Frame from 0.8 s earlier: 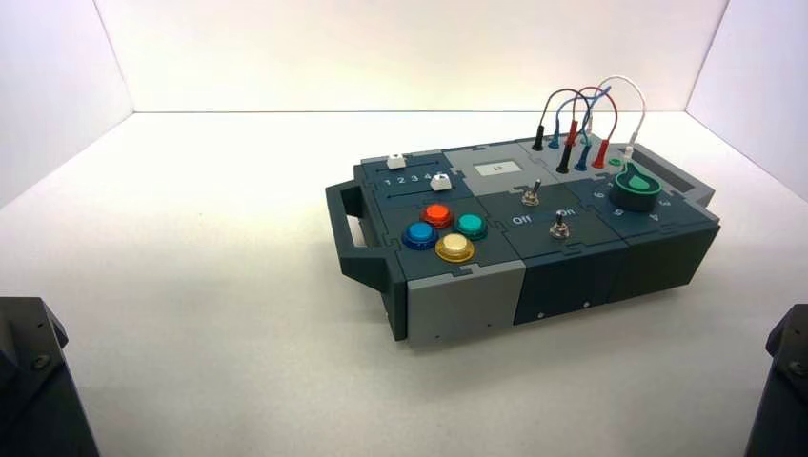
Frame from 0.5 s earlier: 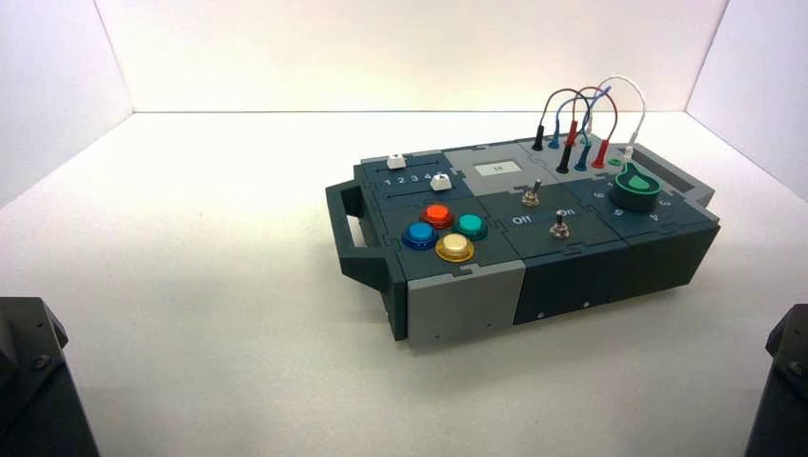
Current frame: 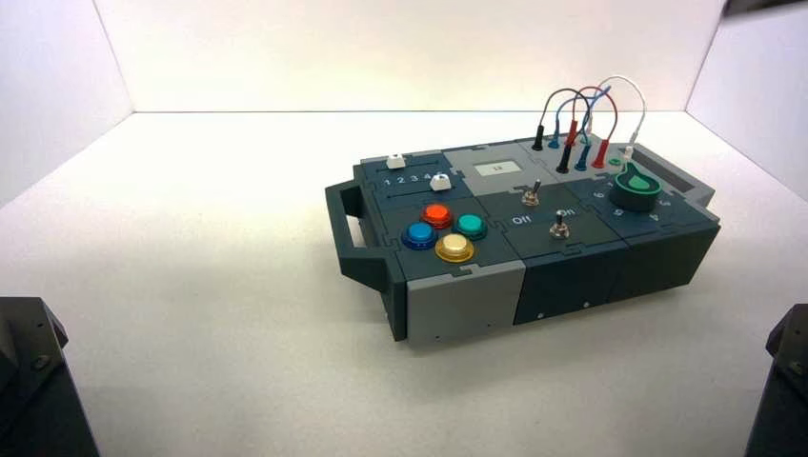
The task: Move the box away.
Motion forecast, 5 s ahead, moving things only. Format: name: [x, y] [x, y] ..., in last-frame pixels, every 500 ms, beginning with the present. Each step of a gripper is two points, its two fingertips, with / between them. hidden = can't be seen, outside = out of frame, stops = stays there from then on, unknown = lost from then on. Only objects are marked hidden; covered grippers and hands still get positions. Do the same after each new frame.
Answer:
control box with buttons and wires: [520, 228] [520, 228] [520, 228] [520, 228] [520, 228] [520, 228] [520, 228] [520, 228] [519, 227] [511, 221] [498, 212]
robot's left gripper: outside [269, 45]/[269, 45] [315, 93]/[315, 93] [326, 138]/[327, 138] [329, 168]/[329, 168] [333, 183]/[334, 184] [345, 194]/[345, 194] [346, 198]/[346, 198] [354, 199]/[354, 199] [351, 196]/[352, 196] [336, 174]/[336, 174]
robot's right gripper: outside [685, 83]/[686, 83] [688, 101]/[689, 101] [695, 90]/[696, 90] [677, 109]/[678, 109] [662, 125]/[662, 126] [653, 131]/[654, 131] [650, 131]/[650, 131] [638, 142]/[638, 142] [622, 136]/[622, 136] [607, 132]/[607, 132]

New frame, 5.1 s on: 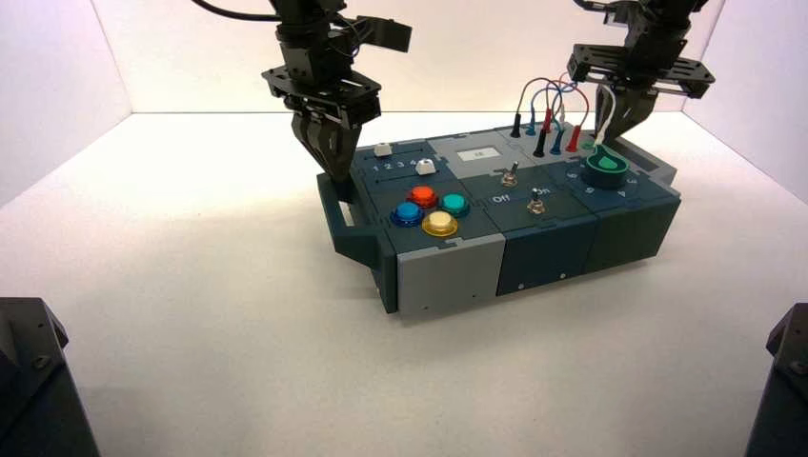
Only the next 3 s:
control box with buttons and wires: [495, 210] [490, 201] [483, 190] [478, 183] [474, 179] stops
robot's left gripper: [336, 175]/[336, 175] [342, 171]/[342, 171] [338, 157]/[338, 157] [336, 147]/[337, 147] [333, 141]/[333, 141] [324, 122]/[324, 122] [328, 53]/[329, 53]
robot's right gripper: [607, 132]/[607, 132] [602, 128]/[602, 128] [594, 124]/[594, 124] [586, 117]/[586, 117] [583, 116]/[583, 116] [591, 98]/[592, 98] [609, 51]/[609, 51]

